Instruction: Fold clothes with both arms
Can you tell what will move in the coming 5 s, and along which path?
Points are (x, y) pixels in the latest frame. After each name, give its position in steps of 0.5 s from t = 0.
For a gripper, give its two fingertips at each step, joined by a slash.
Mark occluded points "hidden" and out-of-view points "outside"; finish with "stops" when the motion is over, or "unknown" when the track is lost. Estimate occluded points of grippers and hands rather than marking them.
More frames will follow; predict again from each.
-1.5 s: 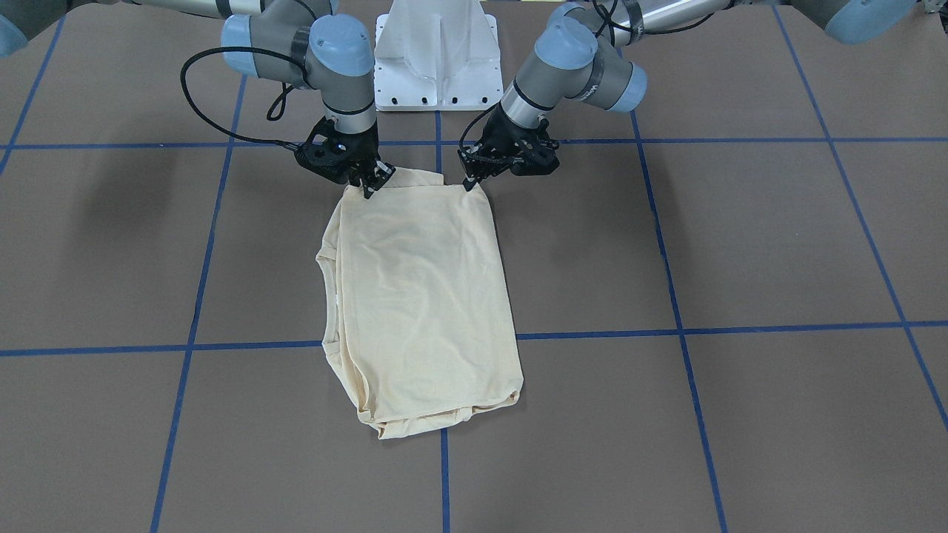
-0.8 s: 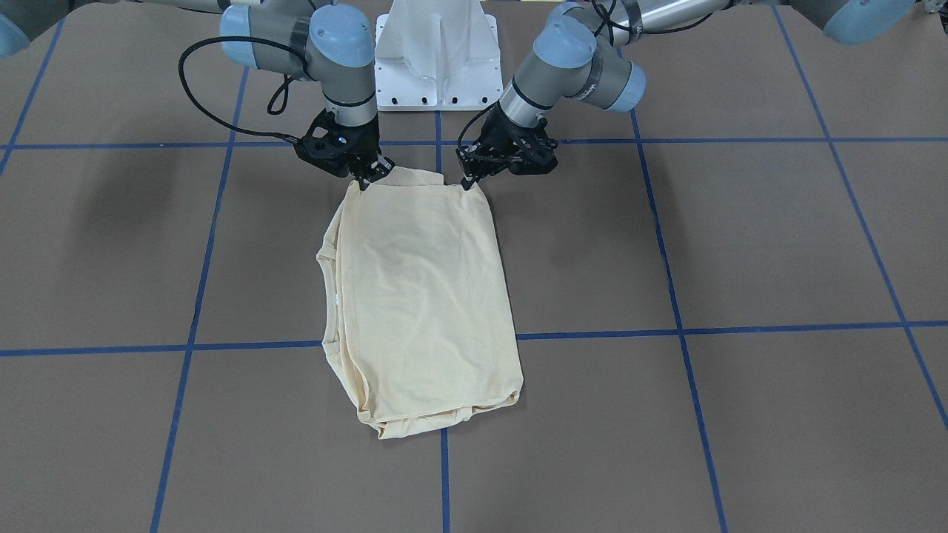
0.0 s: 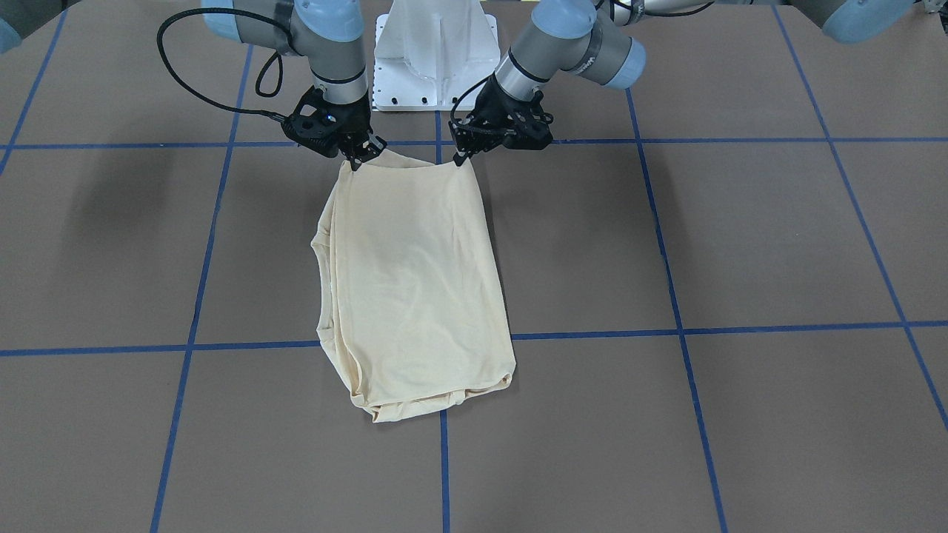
cream cloth garment: (413, 289) (417, 274) (420, 259) (424, 244) (430, 261) (436, 278) (438, 287) stops
robot's left gripper: (457, 166)/(456, 166) (447, 121)/(446, 120) (447, 113)/(446, 113) (455, 132)/(454, 132) (482, 167)/(481, 167) (505, 206)/(504, 206) (501, 256)/(499, 256) (515, 274)/(513, 275) (518, 285)/(517, 285) (514, 287)/(512, 287) (535, 288)/(508, 290)
robot's right gripper: (356, 167)/(355, 167) (358, 148)/(357, 148) (359, 139)/(358, 139) (347, 167)/(346, 167) (350, 205)/(349, 205) (363, 272)/(362, 272) (382, 303)/(381, 303) (383, 318)/(382, 318) (386, 331)/(385, 331) (398, 335)/(395, 334) (413, 344)/(369, 333)

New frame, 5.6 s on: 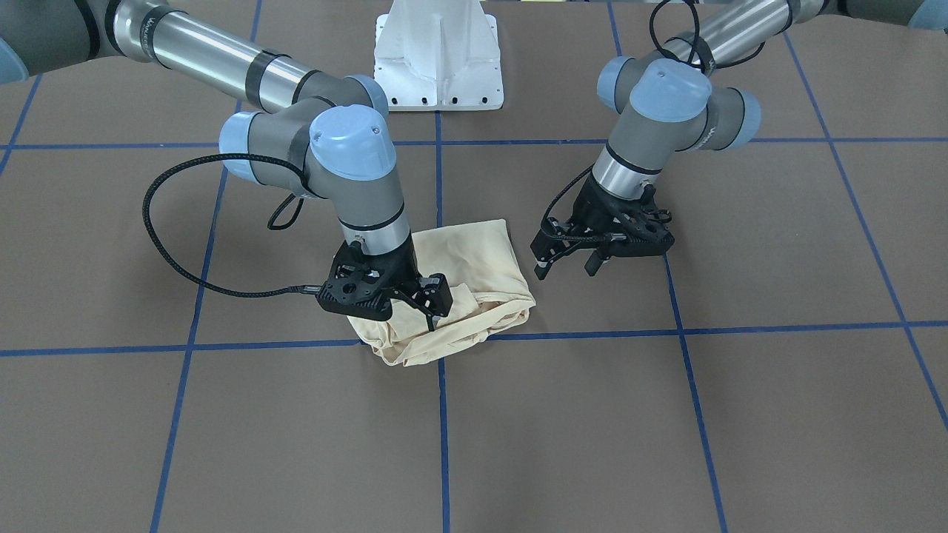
robot's left gripper: (584, 275)/(537, 278) (606, 255)/(556, 256) (610, 254)/(561, 256) (613, 256)/(563, 258) (614, 256)/(564, 259) (614, 257)/(564, 259) (619, 260)/(569, 263) stops
robot's right gripper: (430, 327)/(375, 317) (445, 293)/(390, 301) (454, 278)/(404, 295) (453, 277)/(405, 295) (451, 283)/(401, 301) (446, 285)/(397, 302) (446, 285)/(397, 302) (465, 297)/(417, 314) (479, 321)/(428, 339) (495, 337)/(442, 355) (488, 328)/(433, 338)

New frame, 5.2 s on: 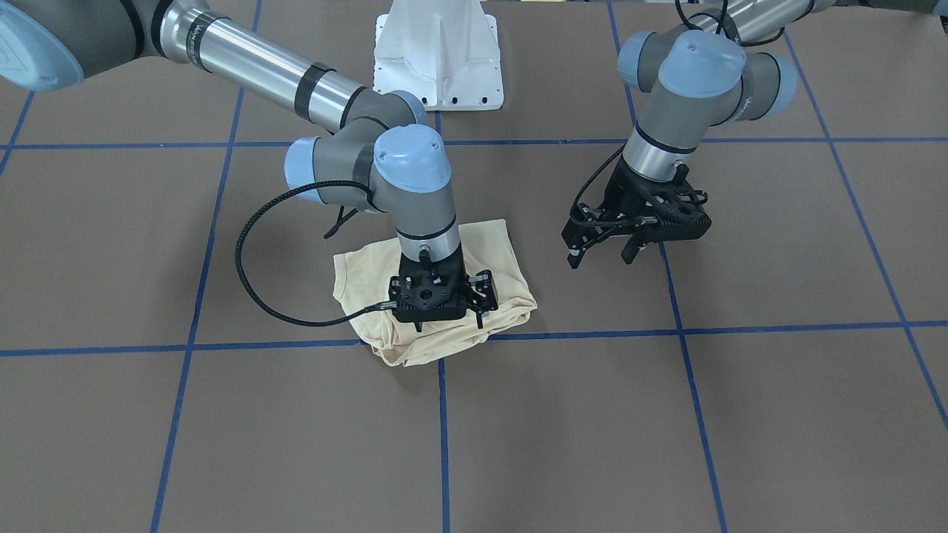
robot's right gripper: (477, 325)/(422, 328) (467, 326)/(417, 312) (468, 312)/(419, 297) (464, 305)/(420, 290) (456, 305)/(436, 296) (460, 311)/(438, 299) (456, 321)/(436, 307) (452, 321)/(431, 305) (449, 320)/(429, 303) (450, 316)/(431, 300) (445, 308)/(444, 308)

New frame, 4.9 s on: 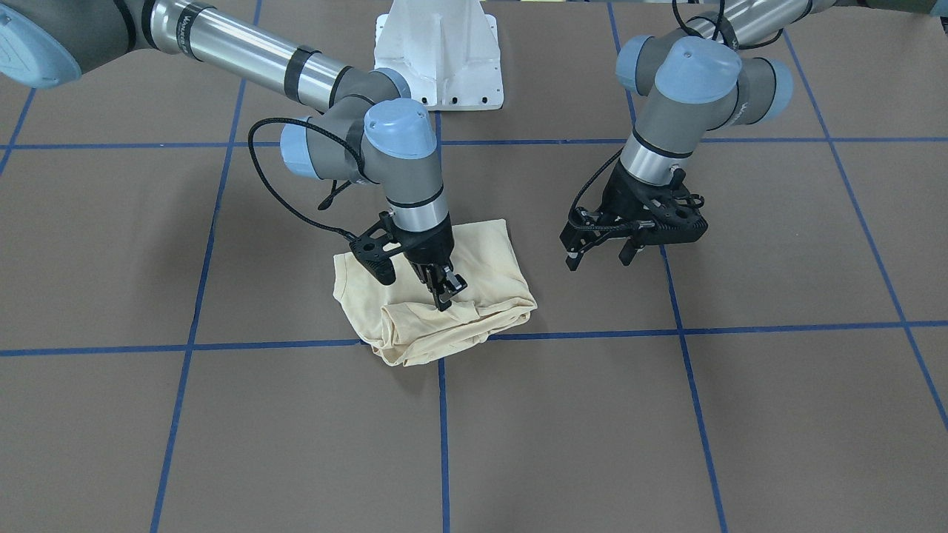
robot's left gripper: (620, 264)/(571, 268) (620, 264)/(571, 268) (622, 266)/(573, 271) (622, 267)/(573, 271) (622, 267)/(573, 272) (623, 268)/(574, 272) (623, 268)/(574, 273) (625, 271)/(575, 275) (651, 281)/(598, 281) (772, 302)/(711, 297) (943, 312)/(870, 308)
robot's right gripper: (444, 308)/(444, 308) (452, 313)/(452, 313) (471, 337)/(471, 337) (486, 356)/(469, 350) (501, 346)/(450, 335) (484, 358)/(430, 350) (464, 379)/(409, 372) (436, 407)/(377, 403) (317, 432)/(248, 436) (172, 412)/(92, 423) (0, 366)/outside

